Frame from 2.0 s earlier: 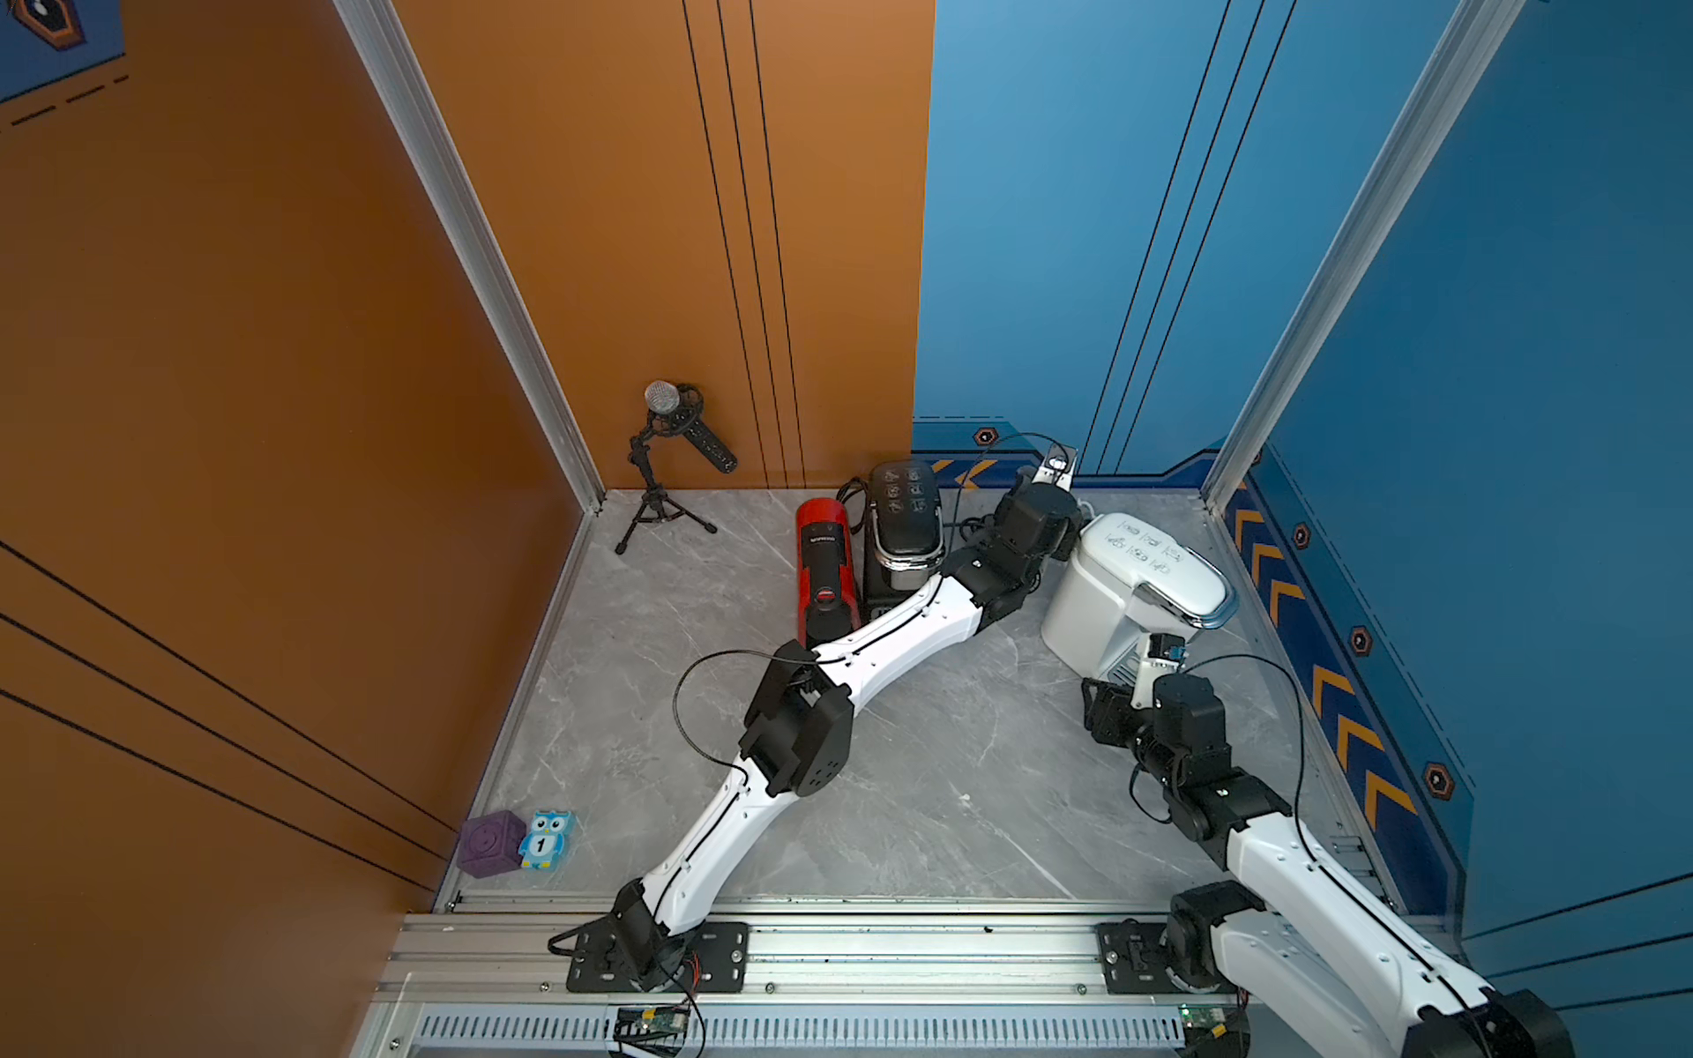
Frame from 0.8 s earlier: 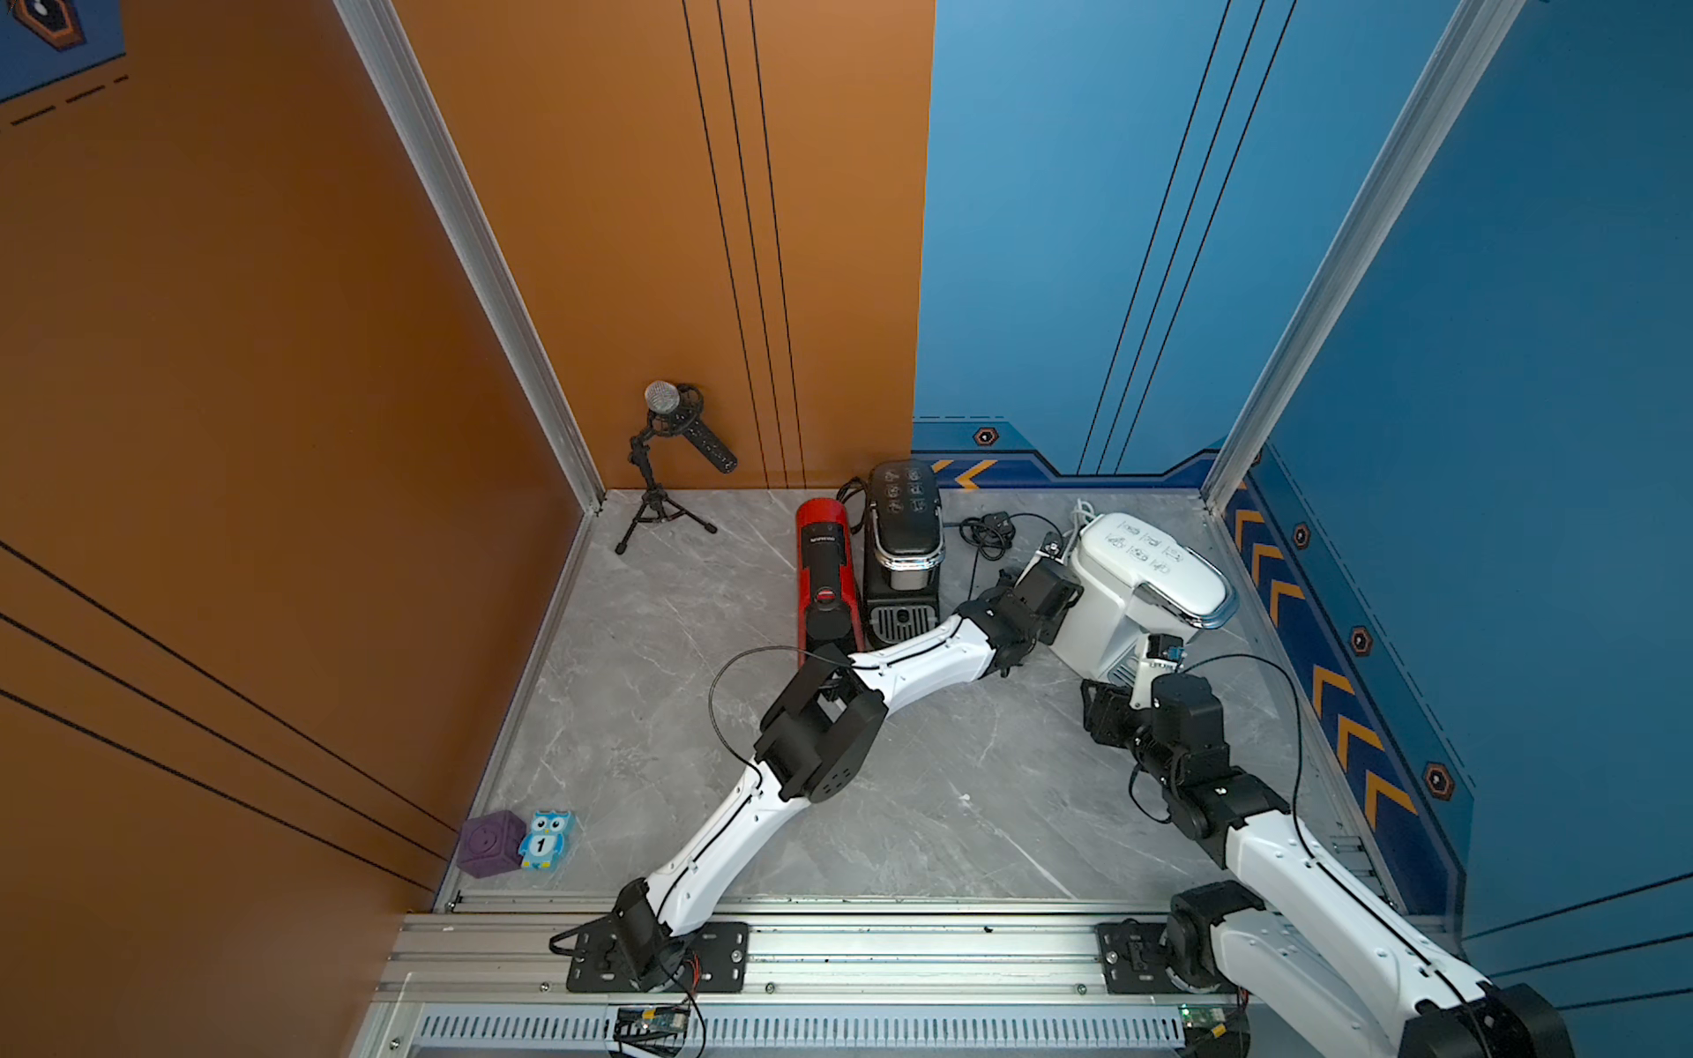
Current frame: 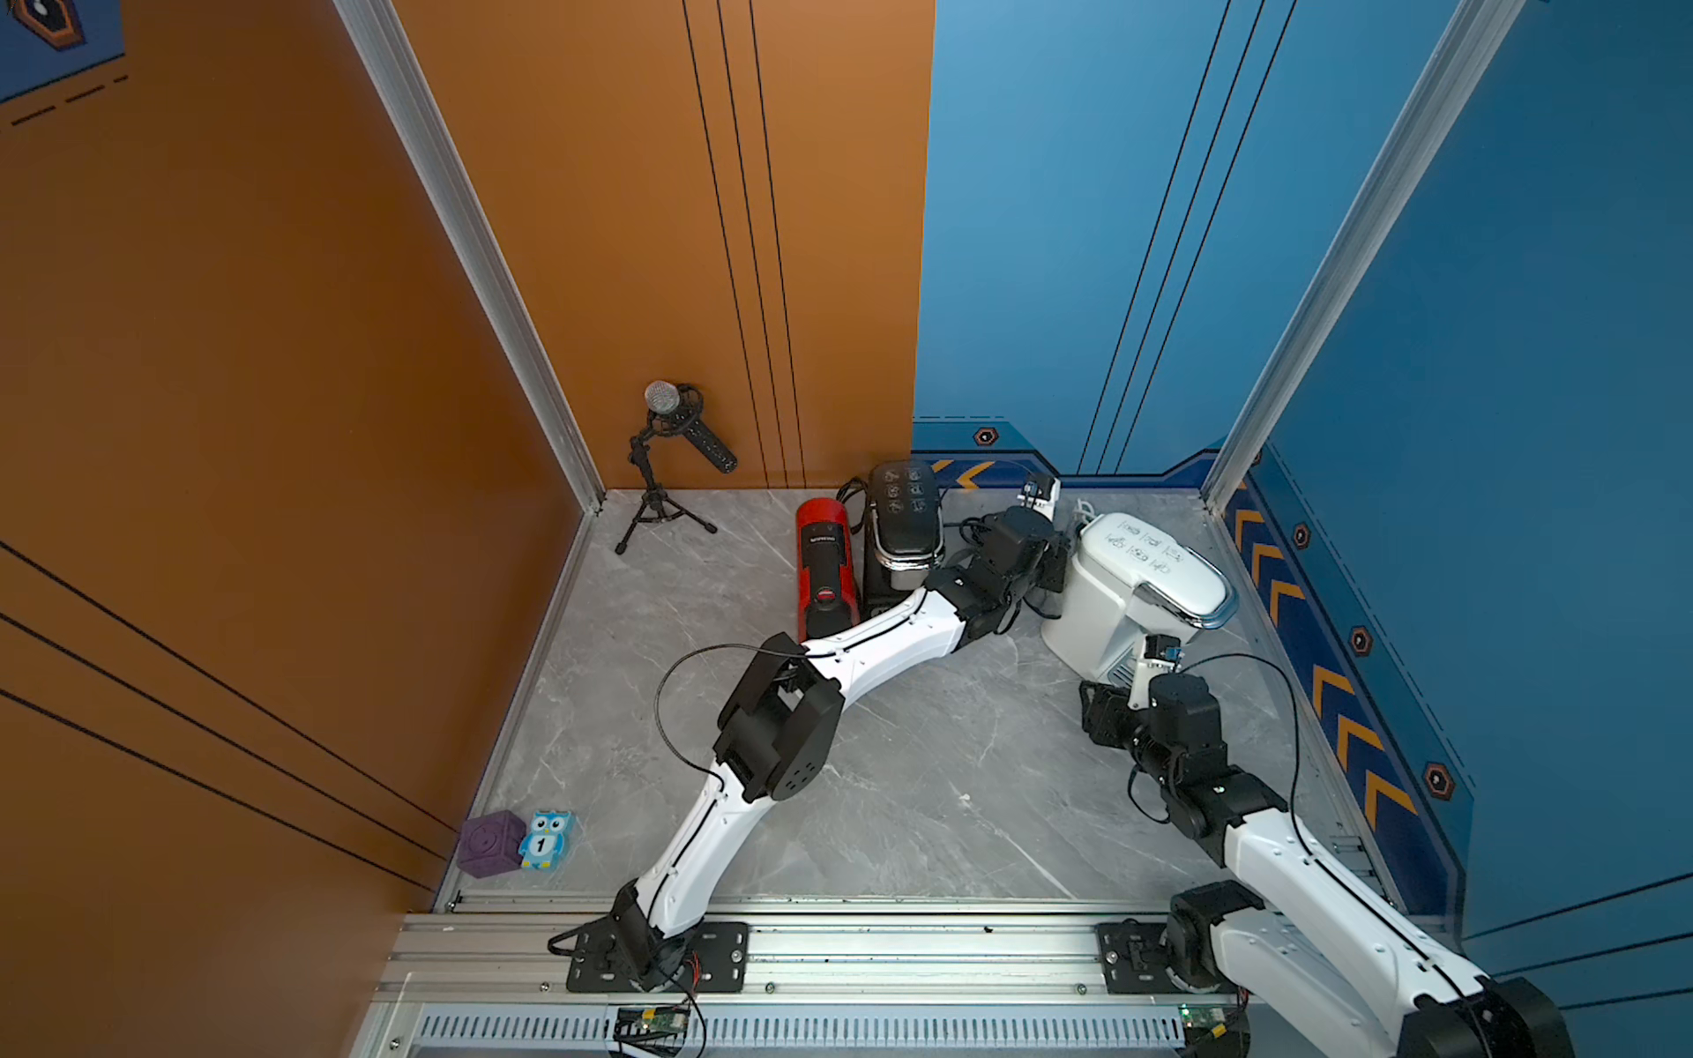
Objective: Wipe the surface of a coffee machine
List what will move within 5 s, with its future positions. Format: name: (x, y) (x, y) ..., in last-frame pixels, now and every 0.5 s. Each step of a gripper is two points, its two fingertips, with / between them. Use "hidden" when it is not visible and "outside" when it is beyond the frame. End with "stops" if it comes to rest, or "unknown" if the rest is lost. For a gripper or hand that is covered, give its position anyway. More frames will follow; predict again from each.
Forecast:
grey cloth: (1058, 571) (1045, 603) (1043, 607) (1047, 594) (1041, 611) (1066, 537) (1055, 569) (1034, 627) (1059, 566) (1051, 580) (1017, 606)
robot's left gripper: (1059, 535)/(1062, 536) (1045, 582)/(1048, 583) (1051, 568)/(1055, 569) (1056, 559)/(1060, 560) (1047, 583)/(1051, 584) (1073, 511)/(1078, 512) (1060, 541)/(1064, 542) (1042, 593)/(1046, 594) (1053, 549)/(1057, 550) (1048, 546)/(1052, 548) (1024, 565)/(1028, 567)
robot's right gripper: (1082, 685)/(1117, 692) (1082, 686)/(1117, 693) (1083, 685)/(1118, 692) (1083, 685)/(1118, 692) (1083, 685)/(1118, 692) (1083, 685)/(1118, 692) (1083, 685)/(1118, 692) (1083, 685)/(1118, 693) (1083, 685)/(1118, 692) (1084, 678)/(1119, 685) (1048, 600)/(1092, 598)

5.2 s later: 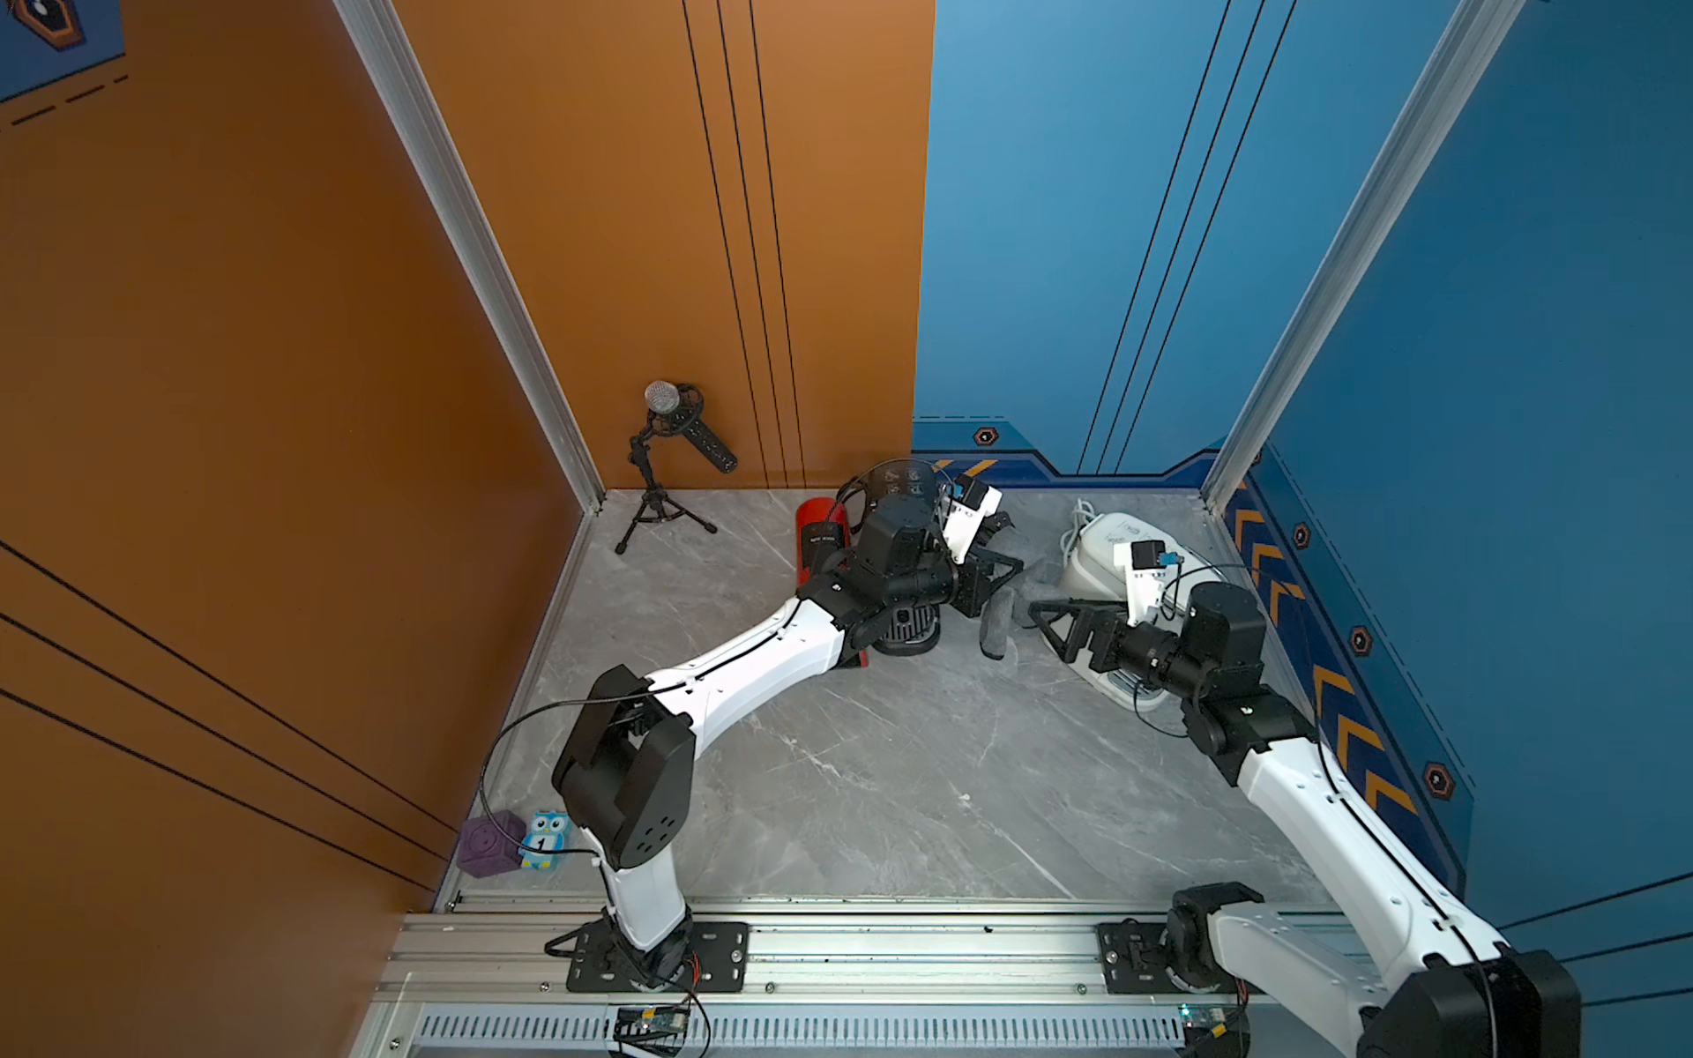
grey cloth: (1003, 606) (1010, 608) (1008, 606) (1054, 584) (1161, 593) (1229, 634) (1191, 659) (1151, 660) (1123, 658) (1085, 651) (1070, 640)
white coffee machine: (1130, 606) (1130, 606) (1130, 606) (1130, 606) (1130, 606) (1130, 606) (1130, 606) (1127, 603) (1121, 597) (1107, 589) (1093, 582)
robot's left gripper: (1019, 566)/(1022, 567) (1028, 570)/(1031, 571) (1035, 567)/(1037, 568) (1042, 560)/(1050, 566) (1008, 545)/(1031, 556) (1001, 577)/(1025, 583) (1010, 603)/(1032, 608) stops
robot's right gripper: (1032, 608)/(1073, 605) (985, 604)/(1024, 586) (998, 592)/(1031, 580) (1013, 583)/(1024, 579) (1190, 597)/(1201, 603) (1207, 650)/(1213, 659) (1175, 653)/(1180, 662) (1139, 643)/(1143, 650) (1122, 645)/(1125, 651) (1068, 654)/(1070, 661) (1050, 616)/(1051, 621)

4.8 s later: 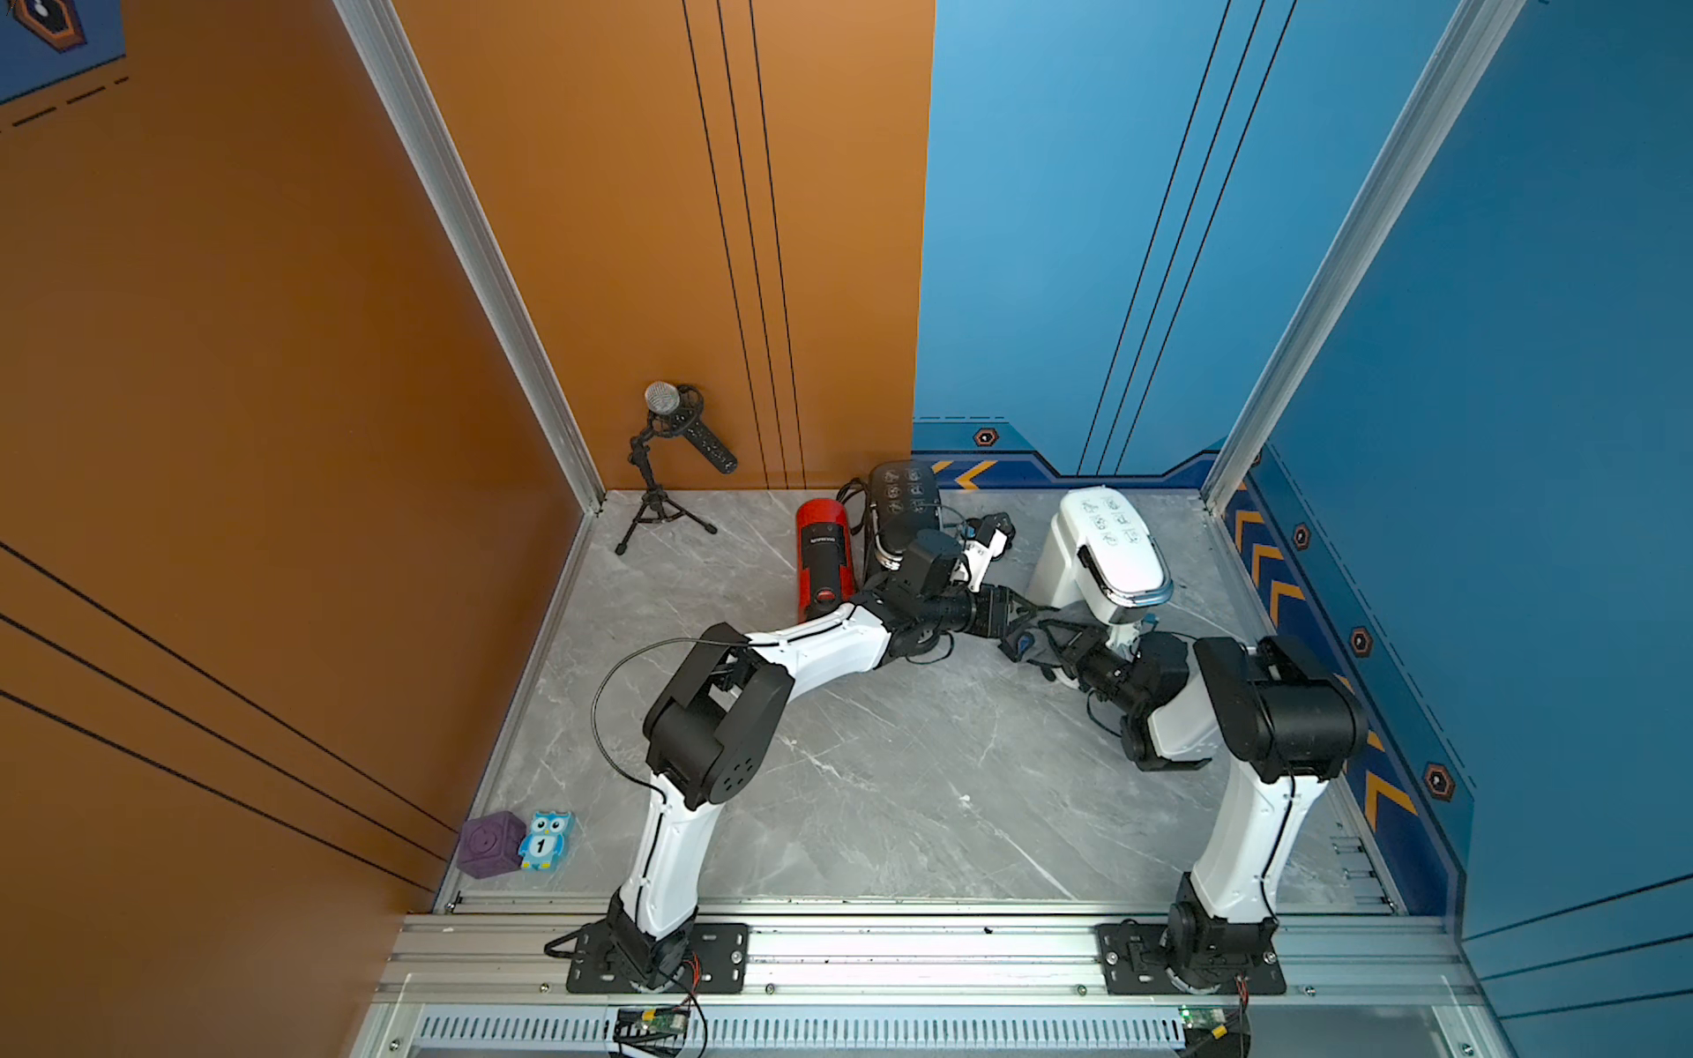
grey cloth: (1053, 640) (1095, 640) (1124, 630) (1169, 614) (1139, 627) (1164, 603) (1164, 600) (1116, 643) (1116, 640) (1106, 648) (1095, 656)
robot's left gripper: (1016, 607)/(1037, 611) (1014, 607)/(1035, 611) (1009, 616)/(1030, 619) (1010, 615)/(1031, 619) (1032, 623)/(1053, 627) (1024, 643)/(1045, 644) (1041, 662)/(1065, 664) (1046, 662)/(1070, 663) (1067, 672)/(1090, 673) (1041, 669)/(1064, 671) (1035, 643)/(1059, 648)
robot's right gripper: (1043, 621)/(1045, 626) (1105, 622)/(1107, 628) (1124, 606)/(1124, 612) (1157, 593)/(1159, 598) (1104, 626)/(1107, 632) (1146, 586)/(1147, 591) (1154, 586)/(1157, 592) (1115, 637)/(1120, 644) (1109, 633)/(1114, 640) (1150, 643)/(1155, 651) (1092, 648)/(1098, 654)

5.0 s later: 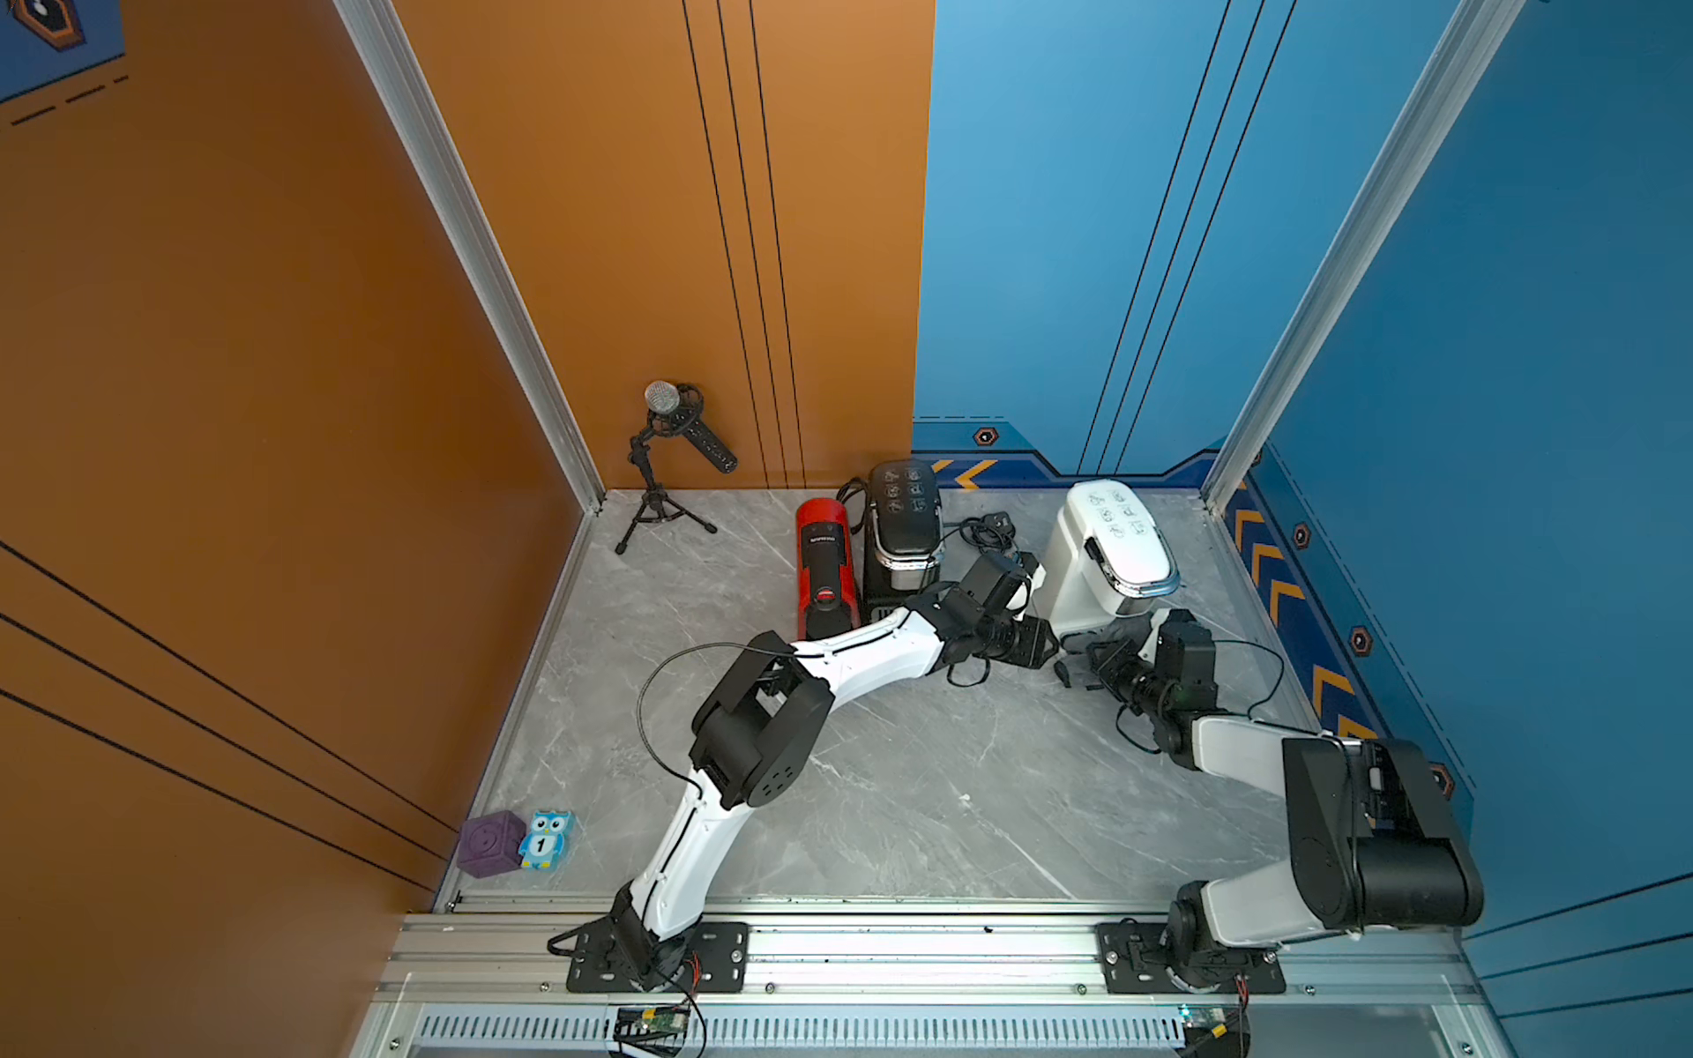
grey cloth: (1095, 656) (1152, 658) (1164, 643) (1217, 592) (1085, 558) (1042, 579) (1036, 554) (1006, 526) (1005, 534) (1016, 526) (963, 548)
black coffee machine: (902, 555) (902, 555) (902, 555) (902, 555) (902, 555) (902, 555) (914, 561) (936, 576) (946, 597) (955, 614) (955, 614)
robot's left gripper: (1035, 643)/(1059, 648) (1007, 646)/(1032, 653) (981, 610)/(1007, 619) (922, 540)/(953, 548) (883, 457)/(914, 456) (880, 463)/(906, 459) (895, 470)/(921, 467) (907, 487)/(933, 484) (934, 507)/(961, 506) (914, 517)/(943, 516) (855, 530)/(888, 532)
robot's right gripper: (1092, 648)/(1098, 654) (1147, 649)/(1152, 657) (1157, 639)/(1163, 646) (1193, 592)/(1204, 597) (1068, 561)/(1079, 561) (1022, 576)/(1033, 574) (1025, 579)/(1036, 578) (989, 535)/(1000, 534) (990, 556)/(1001, 554) (1021, 536)/(1034, 533) (952, 586)/(961, 578)

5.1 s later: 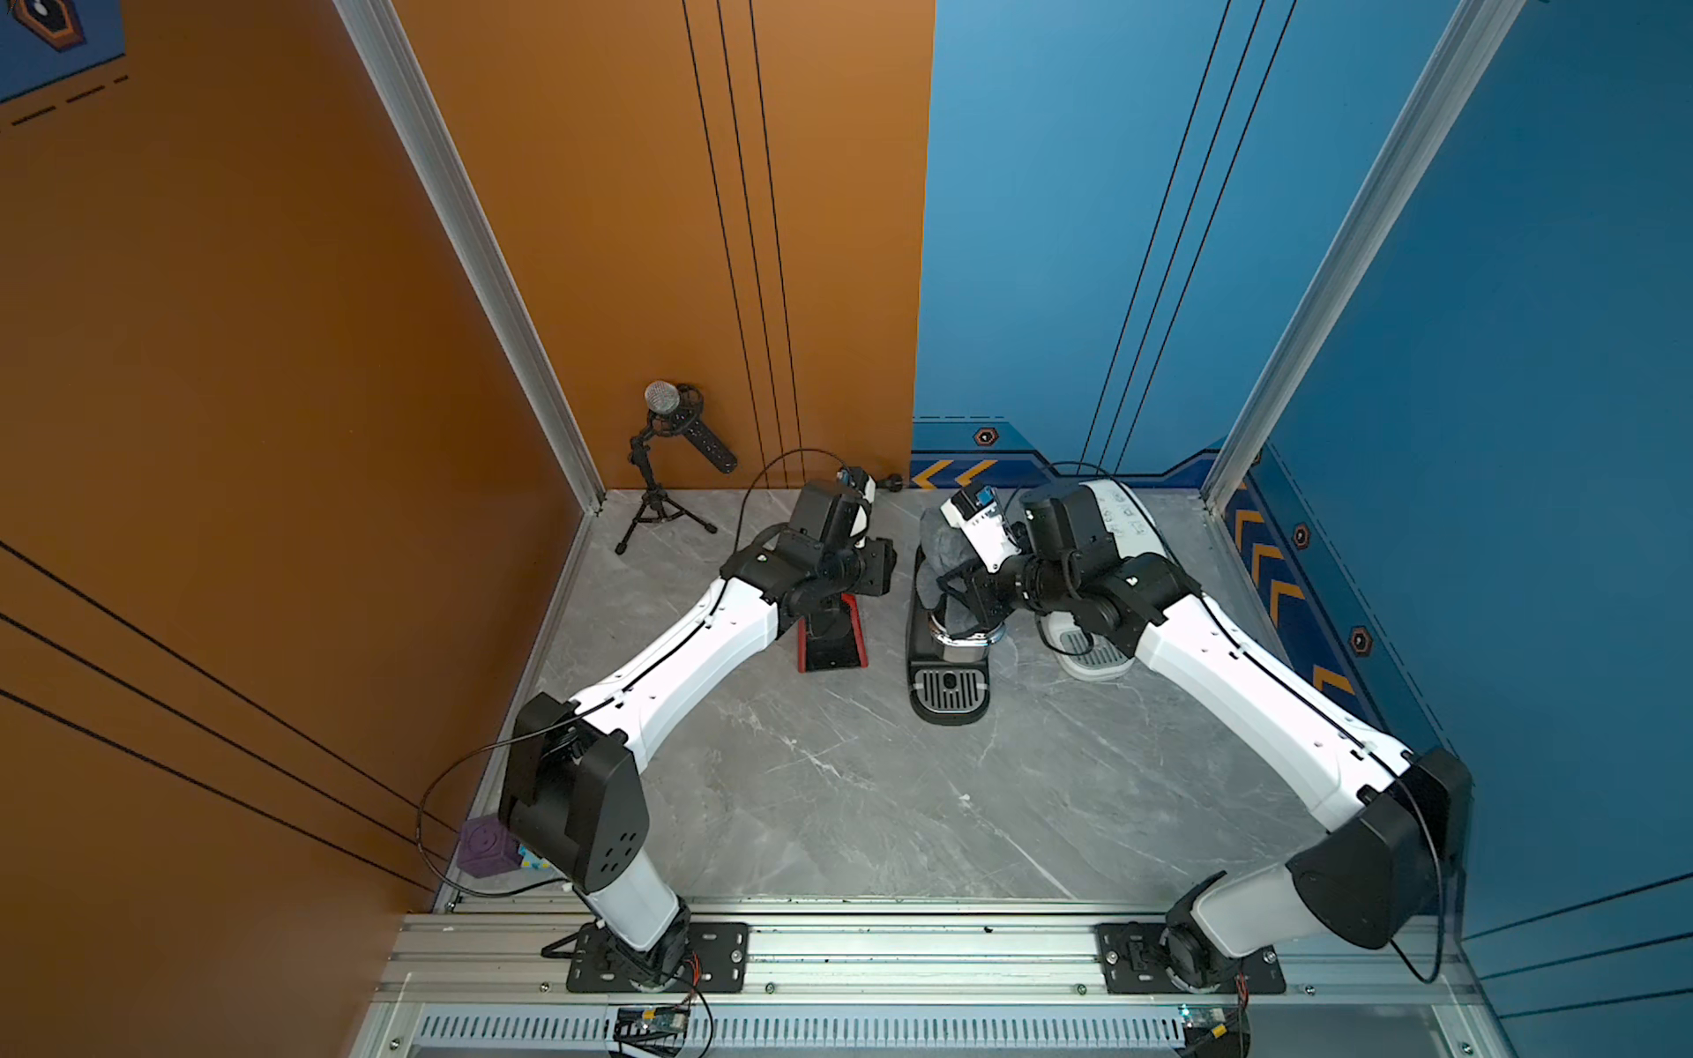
grey cloth: (952, 553) (947, 506) (984, 534) (953, 551) (955, 503) (987, 542) (940, 540) (964, 503) (981, 532) (951, 525) (970, 481)
robot's left gripper: (863, 554)/(896, 558) (883, 599)/(916, 606) (878, 590)/(910, 595) (884, 591)/(916, 596) stops
robot's right gripper: (942, 582)/(951, 575) (945, 512)/(956, 507) (970, 551)/(982, 546) (938, 578)/(949, 571) (948, 526)/(960, 522) (977, 566)/(989, 562) (929, 572)/(941, 566) (953, 523)/(965, 520) (968, 557)/(981, 553) (941, 556)/(954, 551) (957, 504)/(970, 503)

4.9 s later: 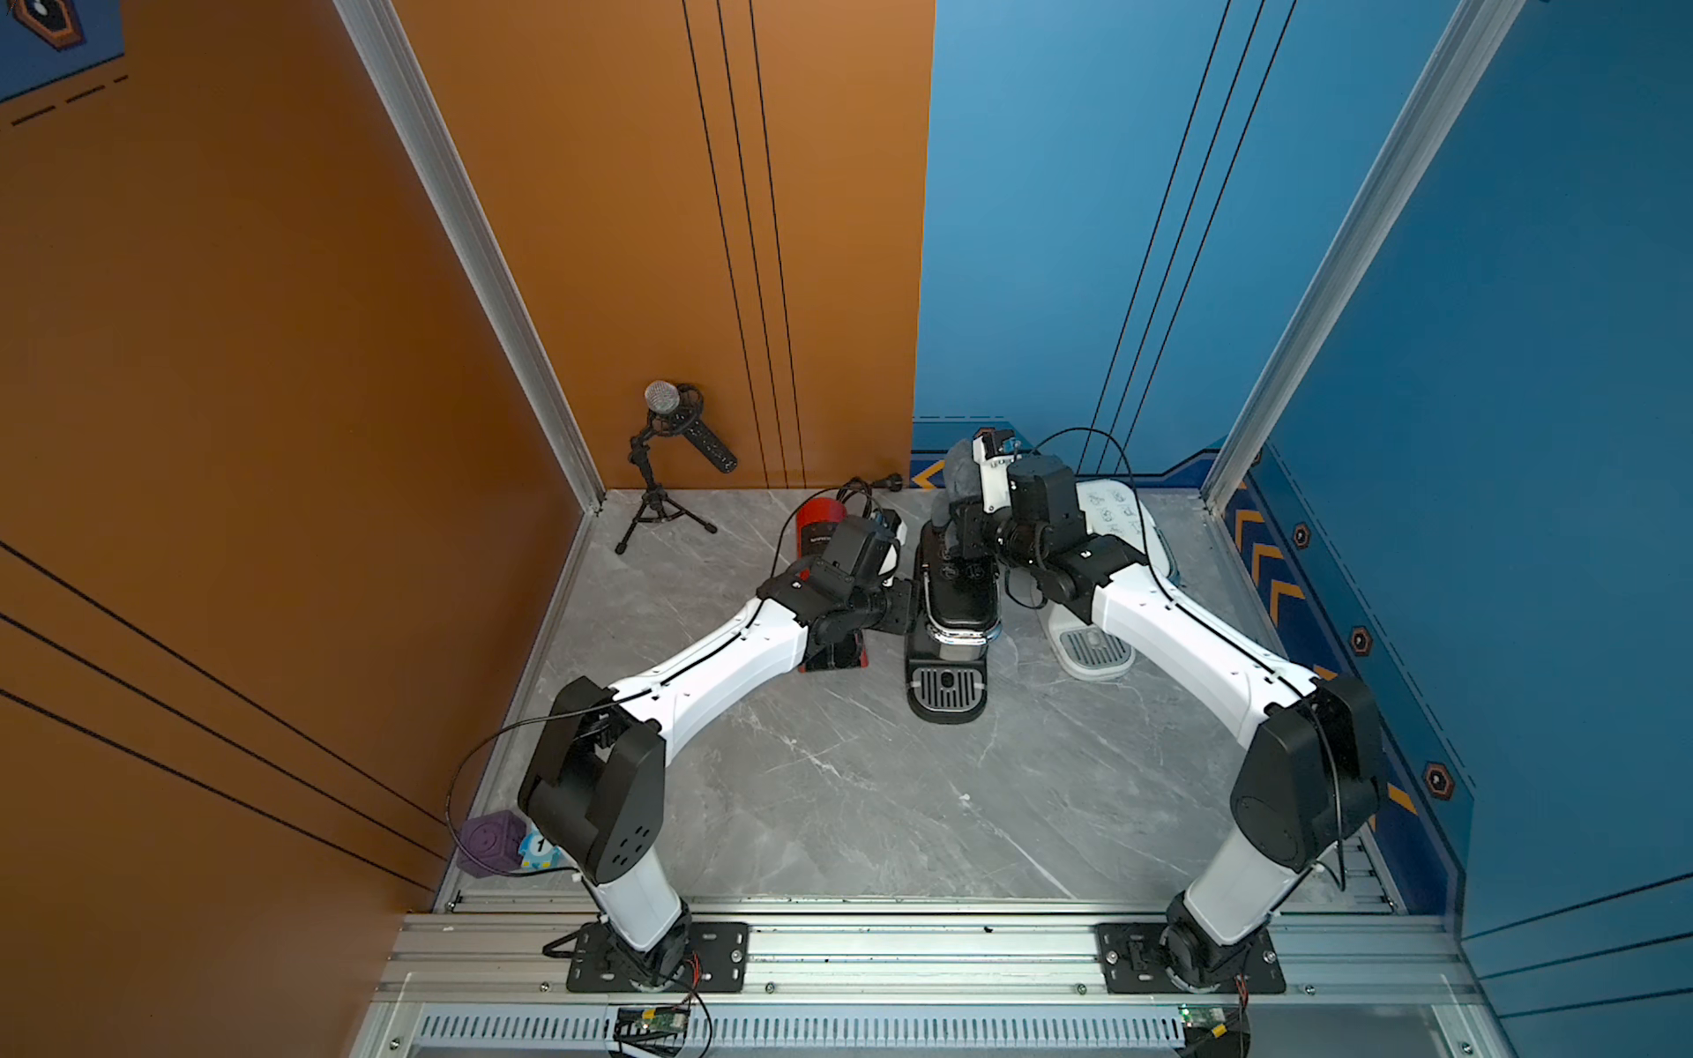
grey cloth: (963, 484) (1000, 492) (1016, 532) (1009, 598) (1011, 613) (1027, 565) (1028, 561) (1028, 557) (1025, 559) (1018, 565) (1010, 572)
robot's right gripper: (953, 509)/(966, 507) (1006, 545)/(1018, 546) (1000, 556)/(1012, 557) (988, 631)/(999, 631) (989, 629)/(1000, 629) (1009, 567)/(1018, 569) (991, 589)/(999, 593) (991, 584)/(999, 590) (1007, 536)/(1015, 541) (989, 558)/(998, 563) (984, 576)/(993, 581)

